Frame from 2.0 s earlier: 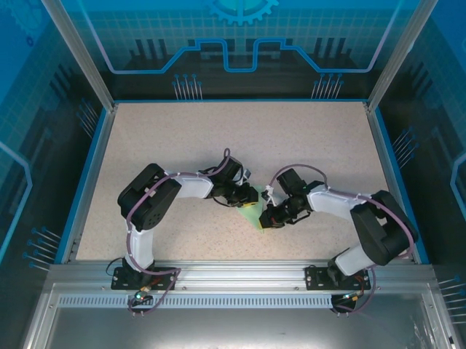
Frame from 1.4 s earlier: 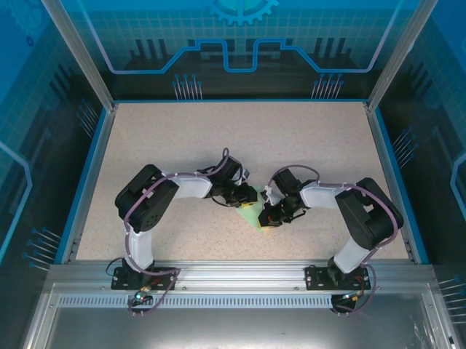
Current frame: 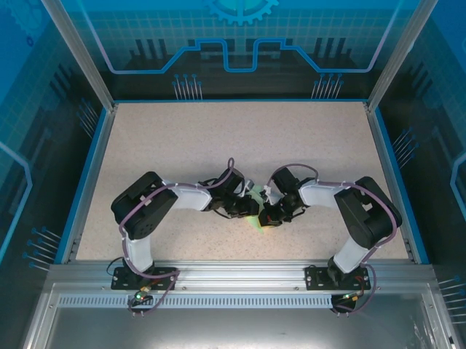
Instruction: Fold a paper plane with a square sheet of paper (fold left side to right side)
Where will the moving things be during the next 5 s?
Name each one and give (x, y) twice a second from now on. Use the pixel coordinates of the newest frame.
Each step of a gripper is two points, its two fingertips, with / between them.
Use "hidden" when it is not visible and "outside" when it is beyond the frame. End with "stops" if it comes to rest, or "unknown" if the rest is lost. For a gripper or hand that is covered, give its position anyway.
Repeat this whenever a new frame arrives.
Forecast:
green folded paper: (252, 204) (252, 204) (252, 204) (252, 204) (252, 204) (252, 204) (252, 203) (255, 190) (257, 177) (259, 170) (261, 173)
robot's left gripper: (255, 214)/(258, 213) (248, 200)/(252, 199) (246, 192)/(249, 191) (234, 176)/(237, 175) (225, 180)/(231, 178) (241, 198)/(248, 196) (250, 195)/(256, 192) (255, 188)/(256, 188) (254, 161)/(255, 160) (258, 155)/(259, 155) (258, 159)/(260, 157)
robot's right gripper: (261, 226)/(261, 226) (261, 226)/(261, 226) (261, 226)/(261, 226) (261, 226)/(261, 226) (257, 208)/(268, 207) (270, 201)/(286, 201) (278, 203)/(294, 203) (274, 198)/(289, 202) (273, 185)/(276, 189) (259, 181)/(261, 186) (258, 176)/(259, 178)

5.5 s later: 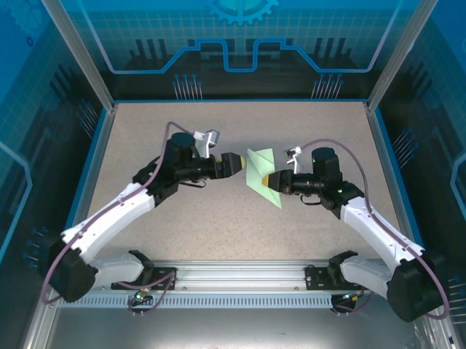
green folded paper: (263, 175) (263, 181) (265, 193) (263, 198) (260, 204) (259, 205) (260, 205) (256, 203) (255, 203) stops
robot's left gripper: (229, 165)/(244, 163) (201, 175)/(221, 176) (188, 176)/(210, 177) (189, 179)/(213, 179) (210, 184)/(229, 178) (237, 202)/(253, 196) (253, 196)/(257, 195) (247, 194)/(247, 194) (248, 194)/(248, 194) (248, 195)/(248, 195) (244, 198)/(248, 198)
robot's right gripper: (263, 181)/(264, 182) (261, 190)/(261, 190) (267, 193)/(267, 193) (258, 210)/(263, 202) (249, 219)/(268, 205) (272, 197)/(294, 195) (277, 202)/(298, 198) (271, 192)/(283, 193) (263, 188)/(270, 191) (261, 193)/(263, 194) (263, 196)/(263, 196)

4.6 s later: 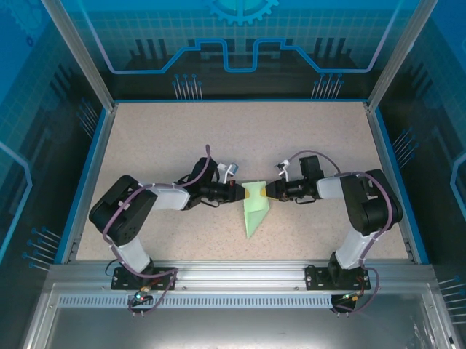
robot's left gripper: (248, 196)/(248, 196) (243, 199)/(248, 198) (244, 208)/(255, 214) (250, 218)/(265, 228) (249, 220)/(260, 227) (250, 223)/(257, 227) (252, 224)/(255, 226) (255, 223)/(256, 223) (252, 219)/(252, 219) stops
robot's right gripper: (261, 194)/(263, 195) (263, 196)/(263, 196) (266, 193)/(266, 193) (262, 194)/(262, 194) (260, 194)/(260, 194) (260, 196)/(260, 196) (258, 194)/(261, 196) (266, 173)/(283, 178) (276, 190)/(294, 195) (271, 198)/(287, 202) (261, 201)/(276, 204)

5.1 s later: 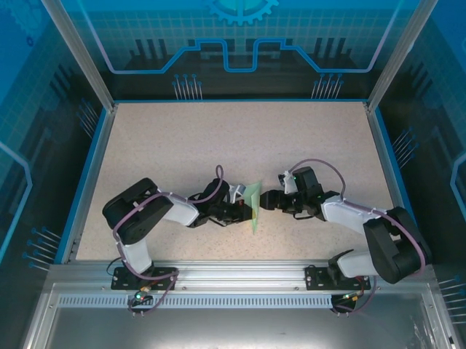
robot's left gripper: (254, 216)/(254, 216) (252, 214)/(252, 214) (251, 214)/(251, 214) (251, 214)/(251, 214) (248, 213)/(251, 212) (240, 204)/(244, 202) (243, 204)/(247, 201) stops
robot's right gripper: (260, 202)/(274, 205) (258, 203)/(269, 206) (254, 197)/(263, 199) (251, 197)/(259, 199) (251, 197)/(259, 199) (251, 197)/(259, 199) (251, 197)/(259, 199) (251, 197)/(259, 199) (250, 193)/(262, 196) stops

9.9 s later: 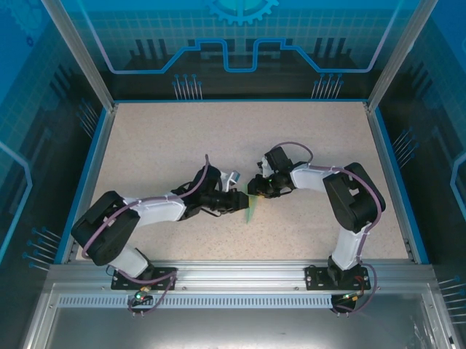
robot's left gripper: (249, 205)/(251, 204) (252, 213)/(255, 211) (250, 215)/(254, 213) (249, 218)/(253, 216) stops
robot's right gripper: (249, 193)/(254, 194) (249, 193)/(254, 194) (249, 193)/(254, 194) (249, 193)/(254, 194) (255, 194)/(258, 195) (250, 201)/(253, 201) (248, 199)/(251, 200) (248, 197)/(250, 197) (249, 192)/(252, 192) (251, 187)/(253, 187) (256, 173)/(259, 173)

